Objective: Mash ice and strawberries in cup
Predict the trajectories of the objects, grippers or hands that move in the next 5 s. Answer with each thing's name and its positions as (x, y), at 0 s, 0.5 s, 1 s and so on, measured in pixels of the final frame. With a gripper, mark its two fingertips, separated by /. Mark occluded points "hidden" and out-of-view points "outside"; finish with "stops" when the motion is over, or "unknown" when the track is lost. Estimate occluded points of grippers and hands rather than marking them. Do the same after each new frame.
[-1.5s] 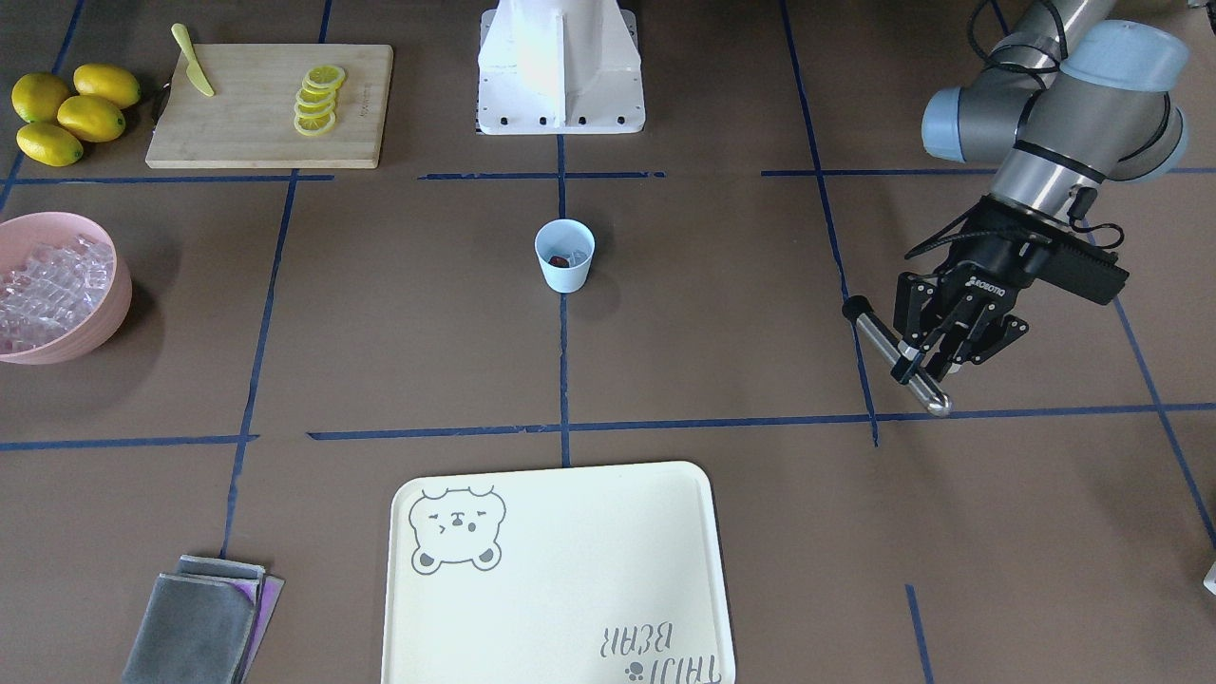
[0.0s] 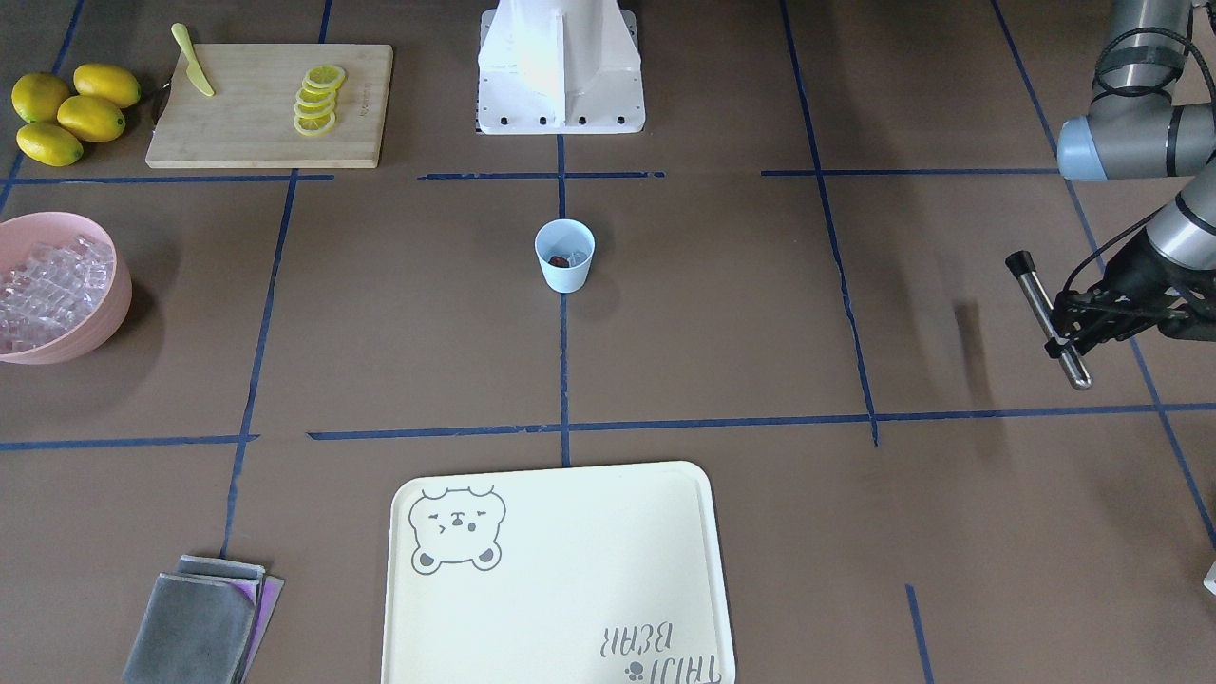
steel muddler with black tip: (1049, 319) (1088, 299) (1094, 290) (1097, 285) (1100, 287) (1103, 288) (1105, 289) (1098, 293) (1091, 297) stops
robot's left gripper: (1063, 356)/(1044, 354) (1108, 335)/(1089, 334) (1111, 325)/(1092, 325) (1112, 320)/(1093, 320) (1114, 320)/(1095, 320) (1117, 321)/(1097, 320) (1120, 322)/(1101, 322) (1117, 322)/(1098, 322) (1126, 322)/(1092, 321) (1141, 318)/(1078, 315) (1180, 308)/(1114, 299)

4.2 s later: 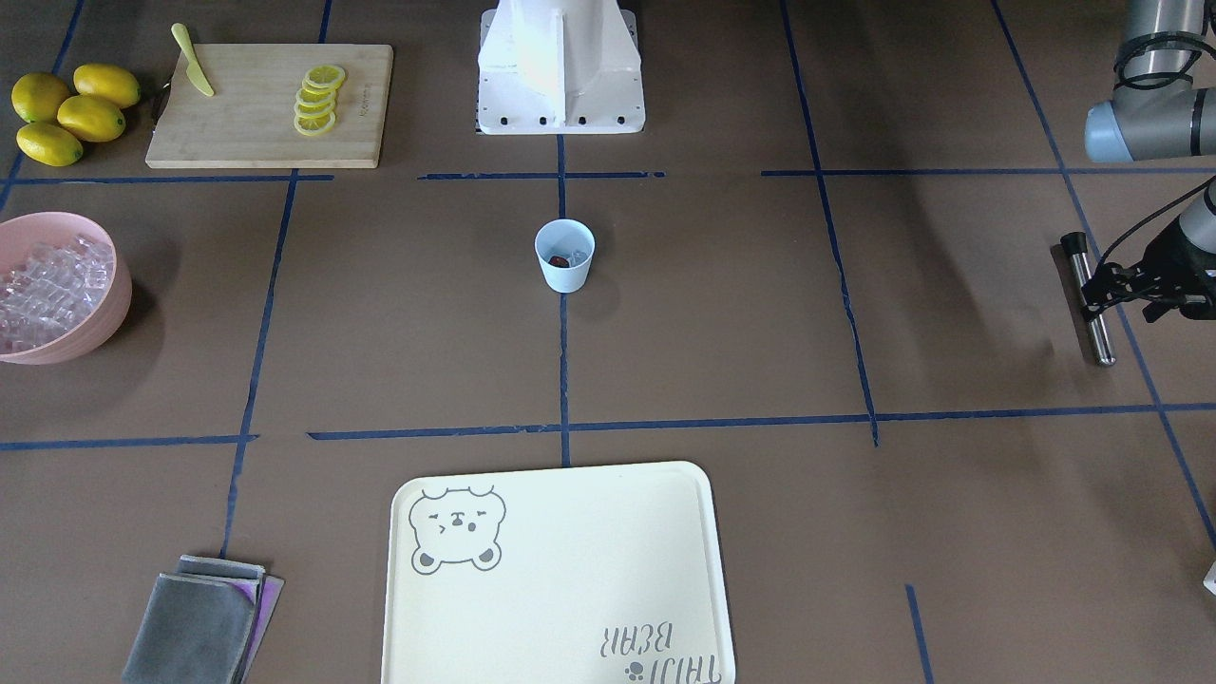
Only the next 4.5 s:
robot's left gripper: (1139, 319)/(1085, 318) (1136, 315)/(1073, 309) outside/(1160, 293) outside outside outside stops

